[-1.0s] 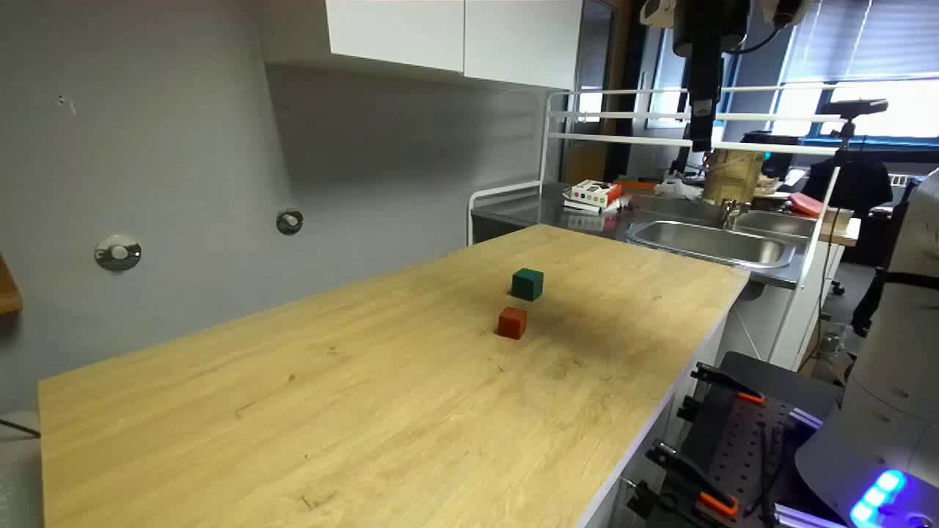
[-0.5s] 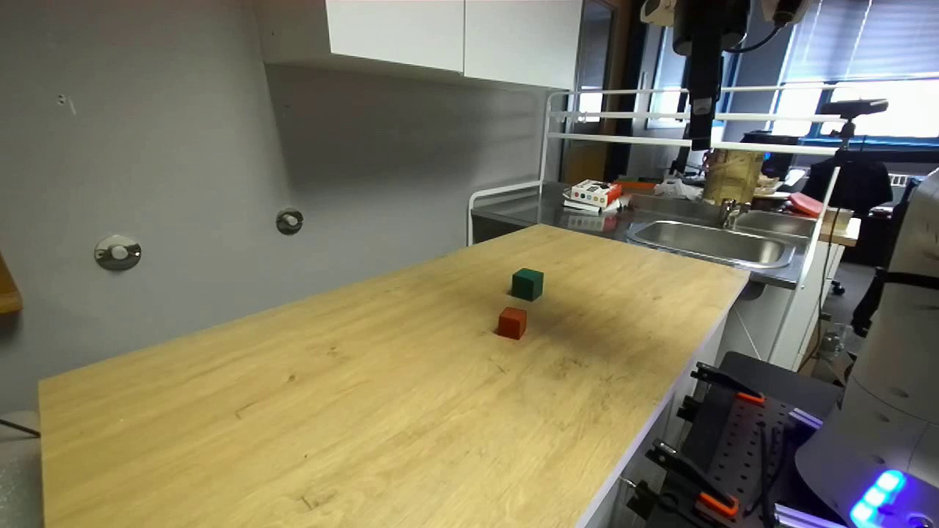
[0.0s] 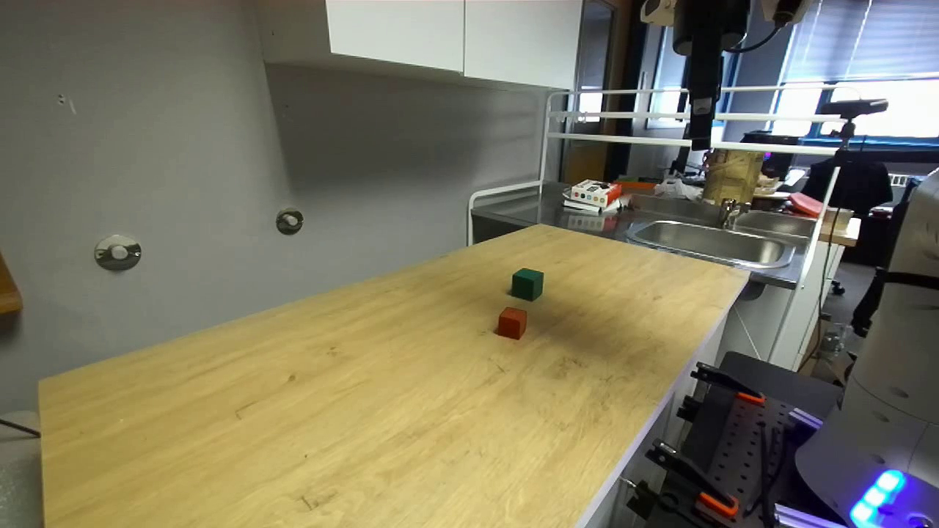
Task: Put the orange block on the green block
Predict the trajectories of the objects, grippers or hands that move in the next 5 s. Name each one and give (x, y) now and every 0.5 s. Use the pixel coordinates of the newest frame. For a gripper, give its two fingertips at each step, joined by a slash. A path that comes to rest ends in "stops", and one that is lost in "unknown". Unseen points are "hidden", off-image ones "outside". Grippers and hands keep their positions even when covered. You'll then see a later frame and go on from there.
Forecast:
gripper: (700, 149)/(699, 138) (700, 150)/(699, 140) (657, 164)/(645, 157) (583, 200)/(555, 195) (544, 237)/(510, 236) (522, 267)/(482, 266) (518, 293)/(473, 289) (526, 308)/(480, 304) (532, 310)/(484, 307) (540, 322)/(503, 323) (534, 323)/(511, 324)

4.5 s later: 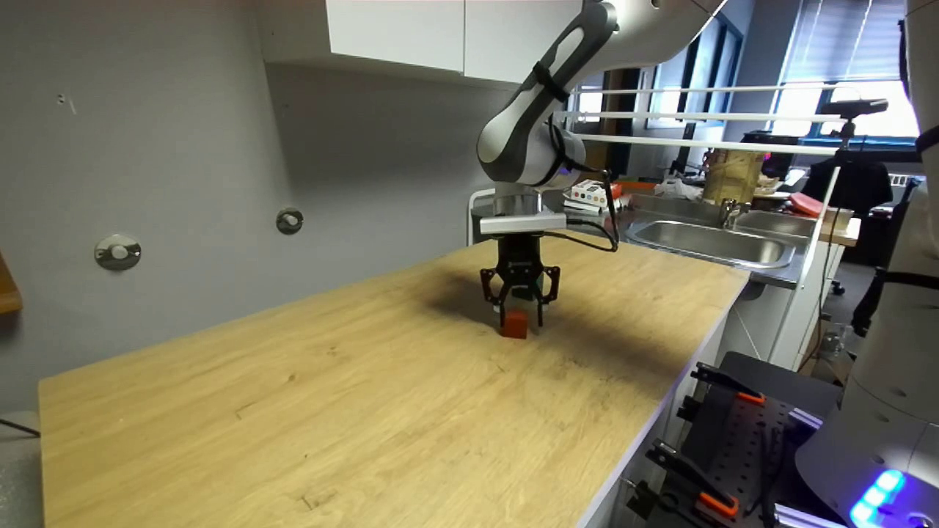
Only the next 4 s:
orange block: (514, 324) (514, 304) (515, 283) (517, 258) (522, 253) (527, 257) (529, 264) (521, 265) (519, 263)
gripper: (539, 323)/(504, 324) (533, 322)/(511, 323) (525, 287)/(503, 286) (526, 255)/(506, 251) (530, 260)/(511, 257) (539, 262)/(520, 259) (538, 272)/(519, 269) (545, 272)/(513, 268) (550, 270)/(510, 266)

